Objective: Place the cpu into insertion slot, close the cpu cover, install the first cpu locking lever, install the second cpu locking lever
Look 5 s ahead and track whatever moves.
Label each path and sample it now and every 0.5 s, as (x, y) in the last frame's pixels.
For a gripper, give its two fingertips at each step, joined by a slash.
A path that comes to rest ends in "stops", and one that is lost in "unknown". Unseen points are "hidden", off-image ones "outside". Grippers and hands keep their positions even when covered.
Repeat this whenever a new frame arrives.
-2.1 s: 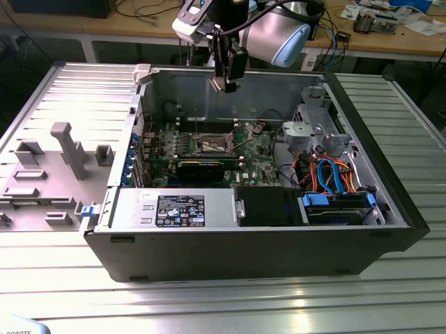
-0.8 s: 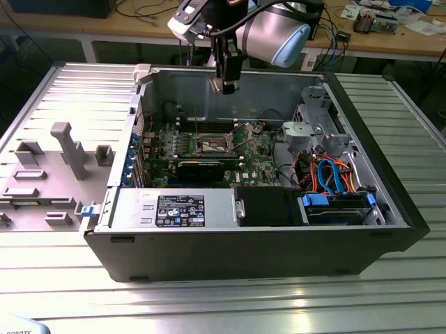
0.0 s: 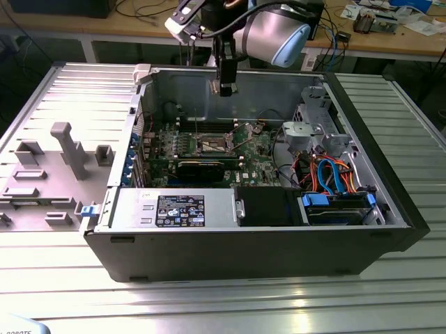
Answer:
silver square CPU: (224, 87) (222, 92) (220, 99) (220, 101) (220, 102) (219, 103) (219, 106) (218, 109) (218, 113) (217, 116) (217, 117)
gripper: (225, 96)/(222, 83) (221, 102)/(219, 89) (220, 108)/(219, 95) (220, 110)/(218, 96) (219, 111)/(218, 97) (219, 113)/(218, 99) (219, 115)/(218, 102) (219, 117)/(217, 104) (218, 122)/(217, 109) (218, 125)/(217, 112) (218, 126)/(217, 112)

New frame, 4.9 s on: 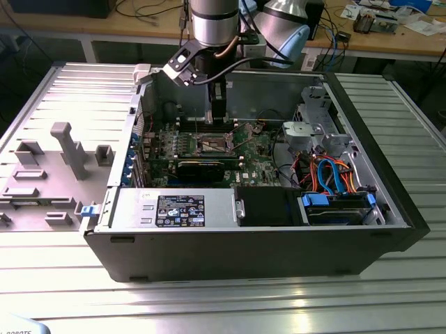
silver square CPU: (217, 117) (217, 120) (217, 124) (216, 127) (216, 131) (215, 134) (215, 136) (214, 138) (214, 140) stops
gripper: (218, 125)/(217, 112) (218, 128)/(216, 115) (217, 131)/(216, 118) (217, 135)/(216, 122) (217, 138)/(216, 125) (216, 142)/(215, 129) (216, 145)/(214, 132) (215, 147)/(214, 134) (215, 149)/(214, 136) stops

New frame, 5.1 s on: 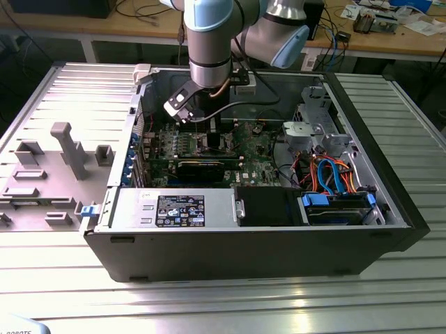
gripper: (214, 151)/(213, 139) (214, 151)/(213, 139) (214, 152)/(213, 138) (214, 153)/(213, 136) (214, 151)/(213, 134) (215, 146)/(214, 130) (215, 142)/(214, 131) (214, 136)/(214, 136) stops

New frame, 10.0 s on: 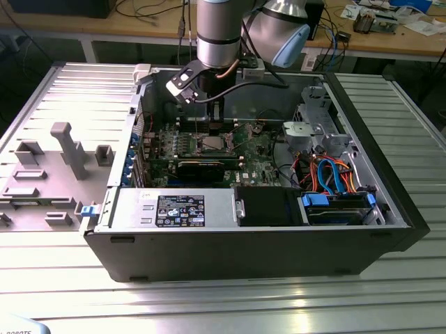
gripper: (214, 135)/(214, 134) (214, 134)/(214, 134) (214, 131)/(214, 130) (214, 130)/(213, 130) (214, 130)/(214, 130) (214, 130)/(214, 130) (214, 127)/(214, 127) (215, 123)/(215, 122) (215, 122)/(215, 121) stops

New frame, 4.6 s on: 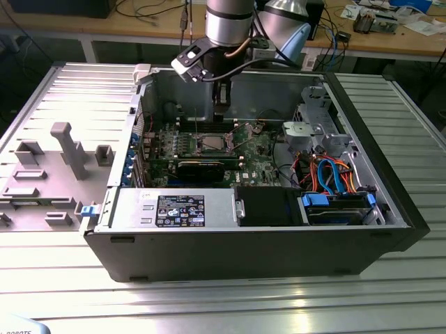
gripper: (218, 122)/(218, 121) (218, 121)/(218, 121) (219, 121)/(219, 121) (220, 121)/(220, 121) (222, 121)/(222, 121) (222, 121)/(222, 120) (223, 120)/(223, 120) (224, 119)/(224, 119) stops

